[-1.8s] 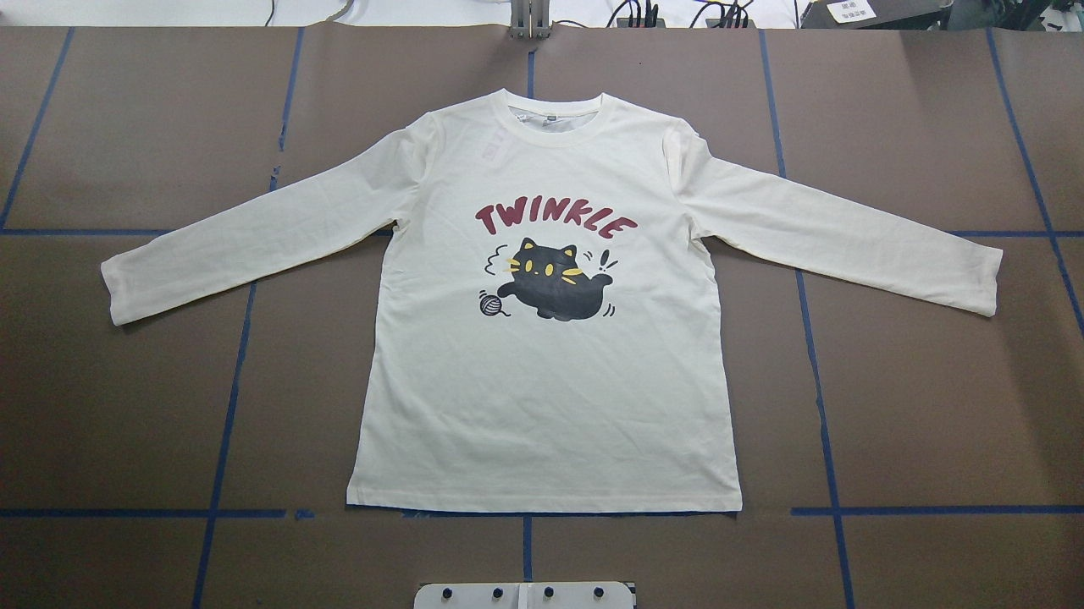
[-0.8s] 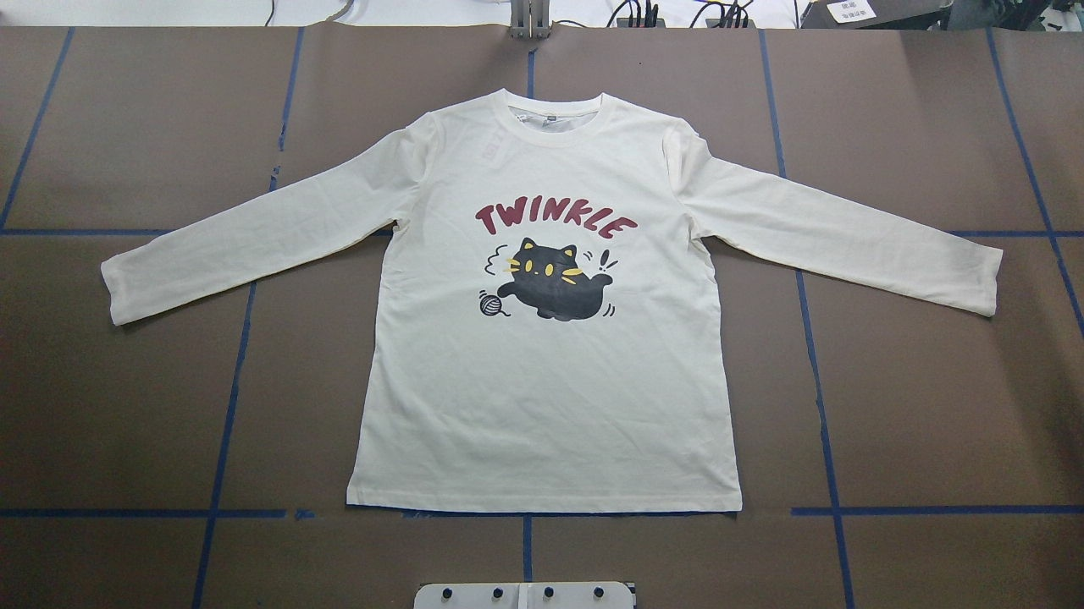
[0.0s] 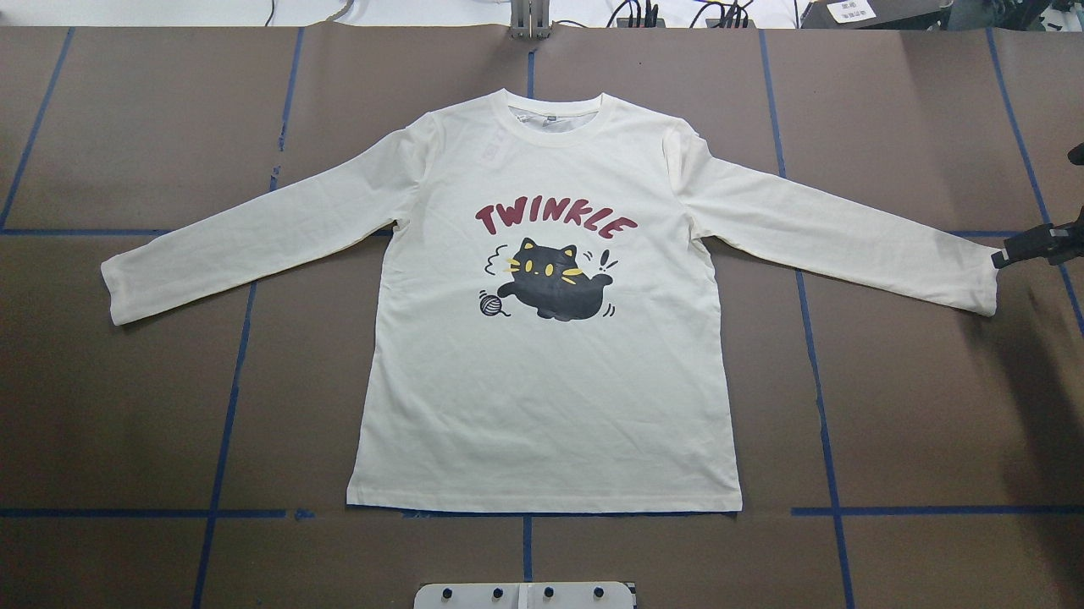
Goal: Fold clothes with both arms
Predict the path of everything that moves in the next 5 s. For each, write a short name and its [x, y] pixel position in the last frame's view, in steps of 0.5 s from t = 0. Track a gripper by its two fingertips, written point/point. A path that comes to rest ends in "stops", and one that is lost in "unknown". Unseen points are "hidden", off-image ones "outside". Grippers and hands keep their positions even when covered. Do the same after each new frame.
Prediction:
white long-sleeved shirt: [549, 299] [549, 299] [549, 299] [549, 299] [549, 299] [546, 299] [538, 297] [525, 297] [514, 301] stops
robot's right gripper: [998, 262]/[1049, 259] [977, 273]/[1030, 270] [966, 280]/[1018, 276] [968, 284]/[1012, 281] [974, 283]/[988, 282] [964, 263]/[965, 263] [863, 179]/[864, 179] [736, 85]/[736, 85] [606, 79]/[607, 80] [516, 150]/[517, 150] [466, 206]/[467, 206]

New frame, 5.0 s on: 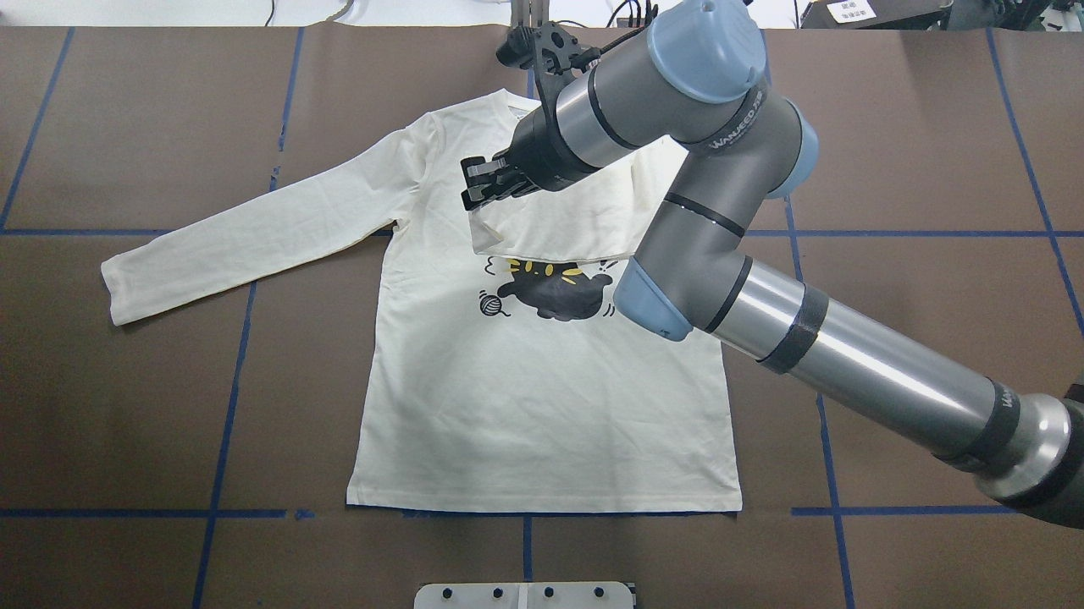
robot's left gripper: outside outside outside outside outside outside/[28, 201] [45, 238]/[103, 228] [82, 268]/[141, 257] [78, 280]/[137, 270] [81, 284]/[135, 275] [93, 284]/[132, 278]
robot's right gripper: [467, 203]/[469, 203] [444, 220]/[445, 220] [426, 247]/[427, 247] [375, 308]/[404, 302] [378, 297]/[442, 290] [489, 216]/[554, 221] [671, 176]/[735, 173] [785, 176]/[847, 170] [796, 180]/[858, 174] stops

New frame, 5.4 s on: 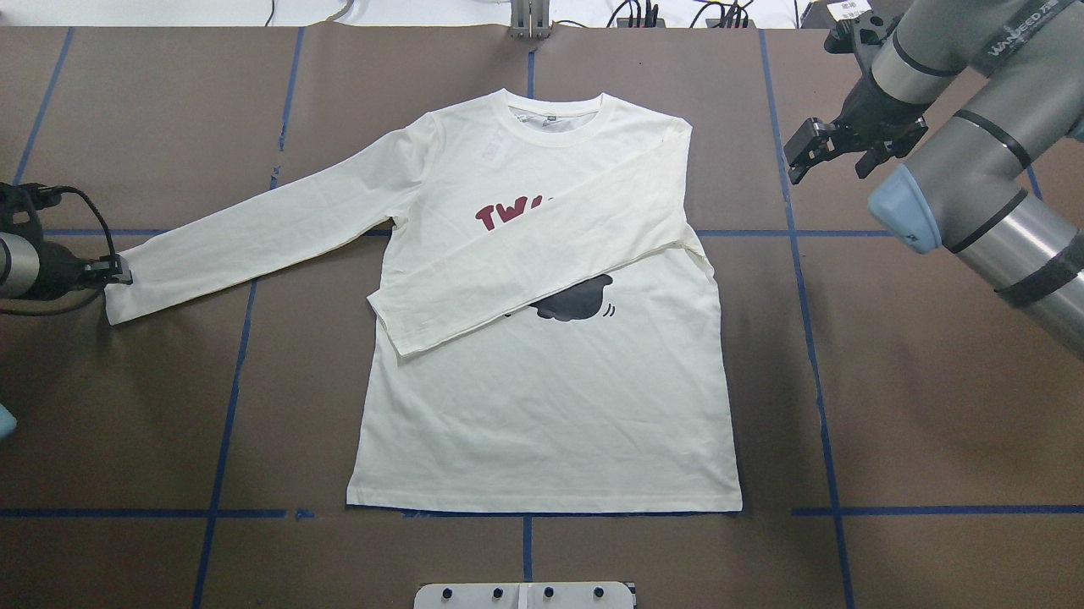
white long-sleeved shirt: [510, 304] [510, 304] [515, 305] [526, 306] [539, 311] [547, 315] stops
robot's left gripper: [100, 283]/[132, 277] [125, 276]/[126, 276] [180, 236]/[181, 236] [283, 176]/[285, 175] [453, 141]/[455, 141] [610, 202]/[611, 202] [654, 256]/[655, 256] [692, 317]/[721, 298] [668, 322]/[725, 289] [567, 303]/[628, 278] [399, 311]/[467, 304]
robot's right gripper: [793, 180]/[855, 175] [794, 181]/[855, 175] [812, 193]/[874, 188] [872, 220]/[935, 214] [911, 244]/[973, 238] [915, 248]/[977, 242] [915, 249]/[977, 244] [909, 246]/[970, 241] [899, 242]/[961, 237] [832, 264]/[896, 267] [775, 336]/[840, 345]

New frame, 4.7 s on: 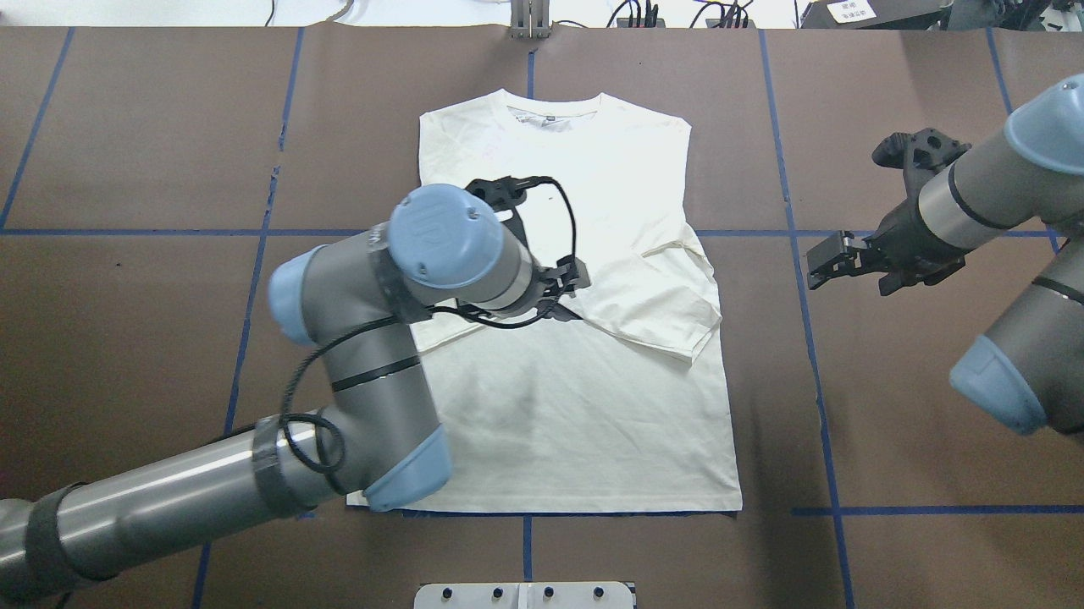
robot's left gripper: [508, 308]/[571, 289] [345, 314]/[416, 311] [310, 321]/[384, 319] [311, 321]/[385, 319] [308, 322]/[382, 320] [307, 322]/[381, 320] [312, 356]/[381, 343] [331, 475]/[393, 453] [327, 503]/[387, 483] [328, 491]/[387, 473] [336, 485]/[393, 467]
robot's right gripper: [812, 283]/[878, 289] [753, 377]/[818, 387] [714, 462]/[779, 470] [697, 491]/[760, 497] [706, 493]/[743, 496] [723, 492]/[725, 492] [719, 484]/[721, 484] [716, 477]/[718, 477] stops

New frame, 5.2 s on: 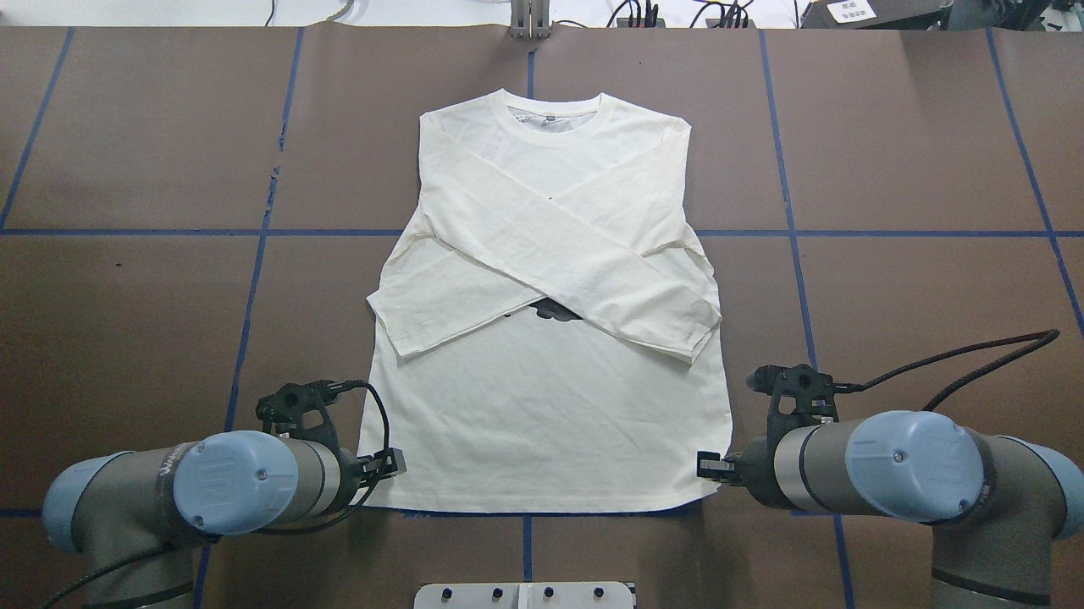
white long-sleeved shirt: [547, 315] [547, 315] [547, 315] [547, 315] [547, 315] [550, 338] [552, 391] [553, 408] [551, 369] [548, 336] [543, 310]
robot's left gripper: [337, 484]/[391, 467] [340, 484]/[385, 470] [349, 483]/[375, 475] [359, 482]/[363, 481] [360, 482]/[361, 481] [365, 500]/[366, 499] [361, 590]/[362, 590] [355, 603]/[357, 603] [345, 520]/[347, 520] [325, 424]/[326, 424] [326, 306]/[328, 306]
robot's right gripper: [713, 472]/[715, 472] [712, 472]/[714, 472] [714, 472]/[715, 472] [715, 472]/[717, 472] [717, 471]/[719, 471] [743, 489]/[745, 489] [768, 555]/[770, 555] [761, 536]/[762, 537] [759, 424]/[761, 425] [750, 344]/[752, 344] [716, 221]/[718, 222]

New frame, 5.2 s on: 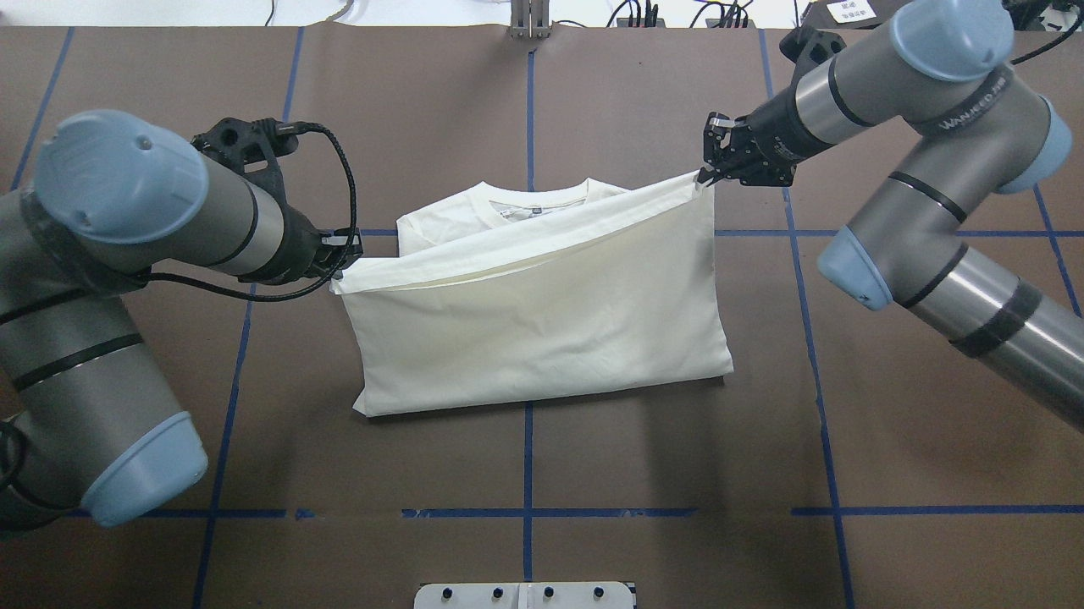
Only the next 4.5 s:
robot's left gripper: [335, 270]/[336, 270] [348, 242]/[349, 242] [354, 220]/[355, 220] [358, 217]/[359, 217] [359, 217]/[360, 217] [364, 214]/[366, 214] [358, 215]/[378, 209] [339, 211]/[399, 193] stops
robot's right gripper: [701, 179]/[703, 180] [693, 167]/[695, 168] [685, 182]/[686, 183] [688, 178]/[689, 179] [688, 169]/[689, 170] [683, 171]/[685, 172] [680, 170]/[686, 173] [667, 177]/[711, 200] [698, 265]/[751, 287] [704, 312]/[759, 331]

